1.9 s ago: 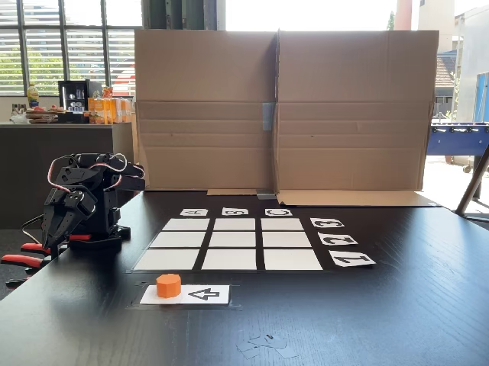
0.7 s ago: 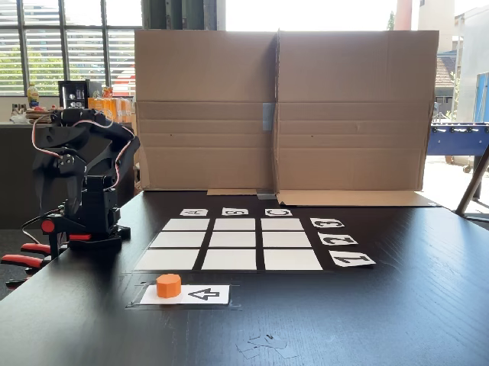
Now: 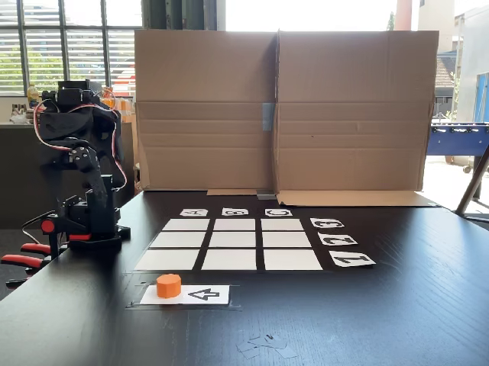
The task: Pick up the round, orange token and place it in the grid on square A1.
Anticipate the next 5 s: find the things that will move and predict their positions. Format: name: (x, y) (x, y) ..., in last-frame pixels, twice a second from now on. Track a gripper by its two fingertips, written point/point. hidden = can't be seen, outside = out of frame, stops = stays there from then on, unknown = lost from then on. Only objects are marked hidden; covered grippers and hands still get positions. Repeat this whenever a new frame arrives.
orange token: (169, 286) (169, 286) (169, 286) (169, 286) (169, 286) (169, 286) (169, 286) (169, 285) (167, 283) (152, 251) (123, 186)
black robot gripper: (57, 210)/(105, 215) (85, 235)/(137, 228) (106, 256)/(160, 244) (124, 275)/(179, 260) (141, 281)/(193, 264) (146, 289)/(196, 269) (149, 293)/(195, 275) (151, 295)/(192, 280) (152, 293)/(185, 283) (139, 260)/(167, 254) (109, 194)/(140, 192)

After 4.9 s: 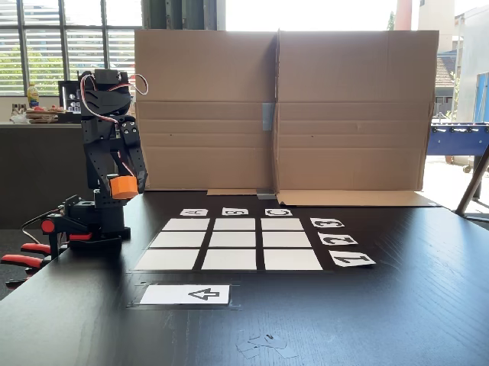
orange token: (124, 188) (121, 180) (139, 222) (152, 237) (164, 246) (167, 248) (166, 250) stops
black robot gripper: (110, 196)/(141, 194) (106, 188)/(137, 185) (128, 230)/(151, 223) (142, 246)/(163, 236) (155, 255)/(175, 246) (157, 257)/(177, 247) (157, 259)/(177, 250) (156, 260)/(176, 252) (155, 262)/(182, 251) (150, 238)/(188, 227) (100, 199)/(134, 192)

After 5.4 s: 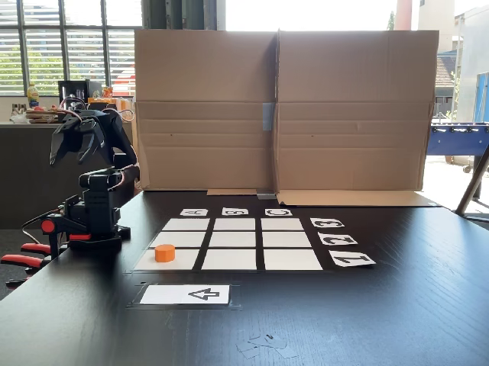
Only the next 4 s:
black robot gripper: (51, 165)/(79, 163) (50, 201)/(64, 201) (47, 232)/(52, 233) (46, 242)/(50, 242) (45, 248)/(49, 248) stops

